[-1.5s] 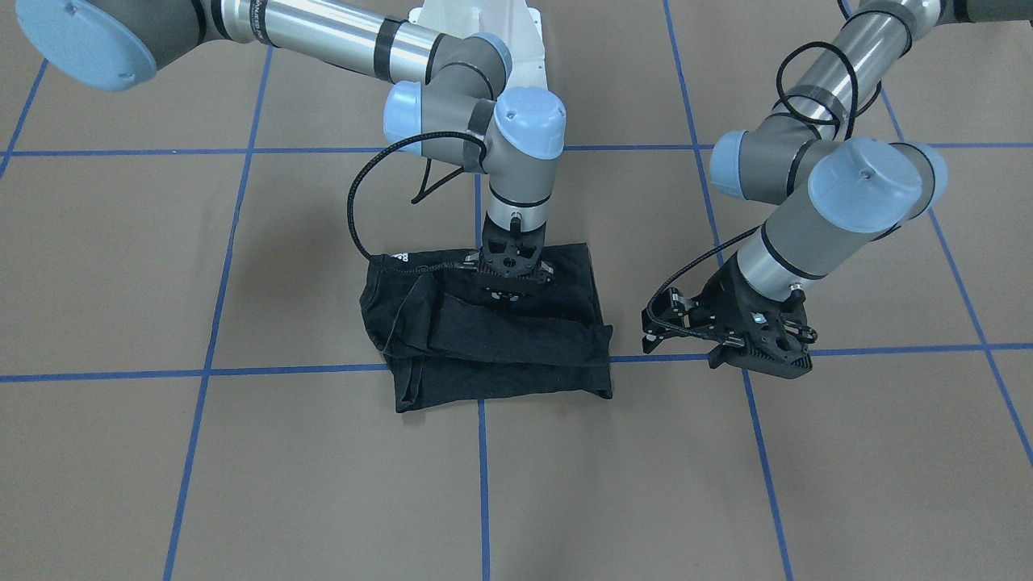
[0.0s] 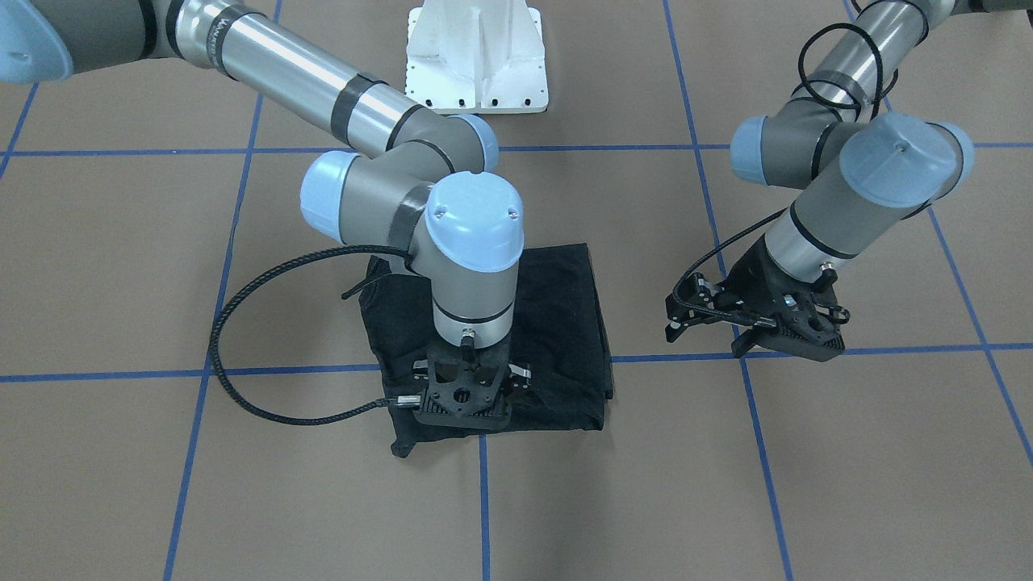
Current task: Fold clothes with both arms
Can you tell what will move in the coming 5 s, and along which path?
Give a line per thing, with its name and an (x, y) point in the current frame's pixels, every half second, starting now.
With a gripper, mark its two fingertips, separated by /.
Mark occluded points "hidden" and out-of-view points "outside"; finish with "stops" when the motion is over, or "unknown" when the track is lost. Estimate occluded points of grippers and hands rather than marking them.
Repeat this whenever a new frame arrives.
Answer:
robot's left gripper: (730, 353)/(669, 337) (845, 355)/(780, 333) (1026, 314)/(958, 303) outside/(1023, 271) outside outside stops
robot's right gripper: (477, 416)/(465, 415) (328, 377)/(265, 382) (121, 337)/(44, 348) outside outside outside outside stops

